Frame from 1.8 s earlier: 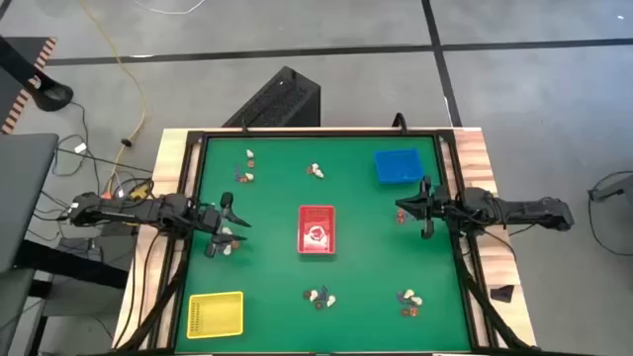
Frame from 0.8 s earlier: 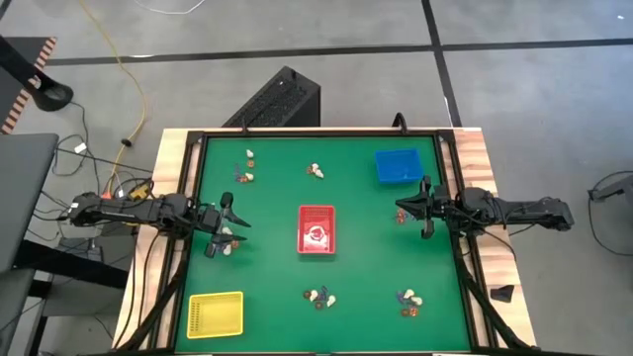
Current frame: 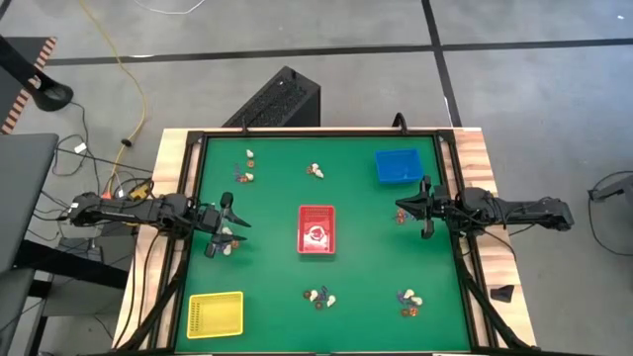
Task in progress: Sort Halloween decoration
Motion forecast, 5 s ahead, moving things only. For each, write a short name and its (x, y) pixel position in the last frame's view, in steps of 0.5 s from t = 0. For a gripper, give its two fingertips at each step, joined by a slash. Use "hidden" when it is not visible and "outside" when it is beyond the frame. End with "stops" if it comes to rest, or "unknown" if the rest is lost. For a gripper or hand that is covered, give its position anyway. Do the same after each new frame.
robot's left gripper: (251, 228)/(247, 239) (251, 228)/(247, 239) (251, 228)/(247, 239) (251, 228)/(247, 239) (251, 228)/(247, 239) (251, 228)/(247, 239) (251, 228)/(247, 239) (249, 220)/(245, 231) (246, 191)/(245, 202) (286, 196)/(285, 209) (296, 205)/(294, 218)
robot's right gripper: (393, 204)/(393, 202) (393, 204)/(393, 202) (393, 204)/(393, 202) (393, 204)/(393, 202) (393, 204)/(393, 202) (393, 204)/(393, 202) (393, 203)/(393, 201) (398, 196)/(398, 195) (390, 200)/(390, 199) (373, 217)/(374, 212) (343, 265)/(340, 254)

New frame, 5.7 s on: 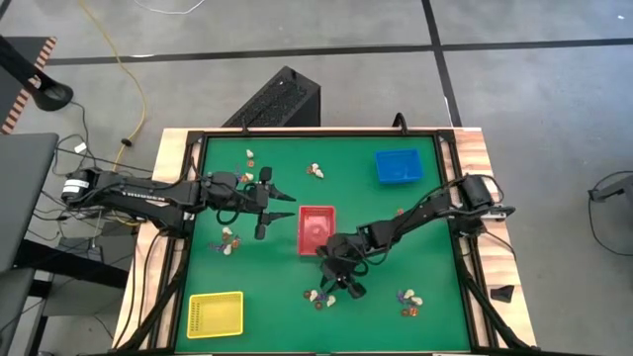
robot's right gripper: (327, 295)/(322, 288) (327, 296)/(321, 289) (335, 281)/(330, 273) (376, 228)/(378, 221) (400, 211)/(403, 206) (404, 213)/(407, 208) (404, 214)/(407, 210) (403, 215)/(408, 212) (406, 217)/(410, 213) (406, 218)/(410, 214) (403, 214)/(404, 214)

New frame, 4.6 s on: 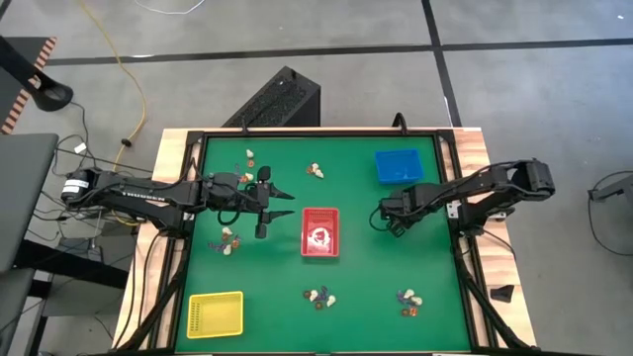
robot's right gripper: (406, 217)/(410, 214) (402, 213)/(402, 213) (396, 205)/(397, 204) (398, 207)/(402, 203) (397, 209)/(402, 204) (397, 209)/(402, 204) (396, 210)/(400, 205) (397, 211)/(401, 206) (400, 210)/(400, 209) (397, 194)/(397, 193) (403, 168)/(404, 167)

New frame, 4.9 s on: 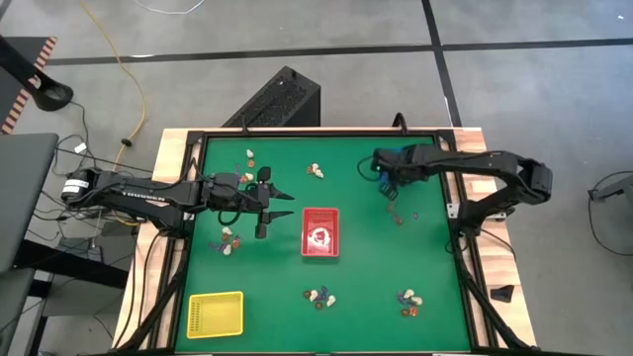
robot's left gripper: (294, 199)/(294, 211) (294, 200)/(293, 212) (285, 188)/(286, 200) (252, 209)/(257, 217) (242, 234)/(245, 243) (238, 235)/(241, 245) stops
robot's right gripper: (400, 173)/(401, 172) (403, 162)/(405, 160) (388, 172)/(393, 167) (350, 201)/(351, 193) (351, 210)/(352, 203) stops

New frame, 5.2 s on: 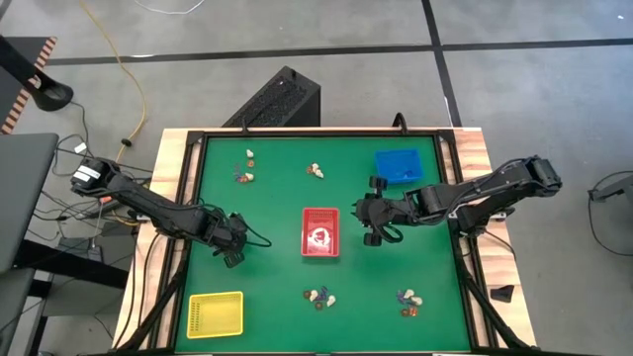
small orange pumpkin: hidden hidden hidden (240, 268) hidden hidden (228, 325) stops
robot's left gripper: (235, 239)/(238, 244) (231, 239)/(234, 245) (243, 240)/(244, 246) (234, 287)/(231, 292) (227, 307)/(227, 312) (221, 312)/(223, 320) (241, 289)/(243, 299) (216, 245)/(220, 257) (214, 237)/(217, 249) (218, 238)/(220, 250) (221, 240)/(223, 250)
robot's right gripper: (352, 212)/(353, 205) (352, 212)/(353, 205) (352, 212)/(353, 205) (353, 212)/(354, 205) (353, 201)/(354, 194) (350, 168)/(353, 161) (343, 173)/(345, 166) (341, 198)/(342, 190) (344, 196)/(344, 188) (344, 190)/(345, 182) (344, 189)/(345, 181)

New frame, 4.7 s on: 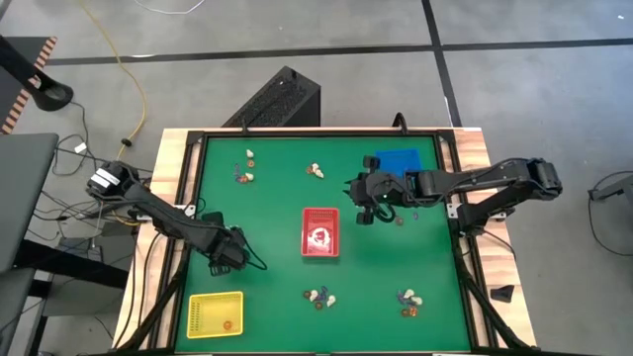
robot's left gripper: (220, 239)/(222, 251) (221, 241)/(222, 249) (222, 246)/(222, 246) (237, 239)/(237, 239) (313, 239)/(313, 239) (331, 211)/(331, 211) (350, 191)/(350, 191) (388, 167)/(388, 167) (391, 154)/(392, 157) (364, 147)/(366, 155) (289, 152)/(292, 162)
robot's right gripper: (344, 190)/(345, 182) (344, 189)/(345, 181) (344, 189)/(345, 181) (346, 190)/(347, 182) (351, 199)/(351, 191) (371, 192)/(373, 186) (387, 177)/(391, 171) (397, 155)/(402, 150) (403, 148)/(409, 143) (403, 148)/(409, 143) (387, 178)/(392, 172)

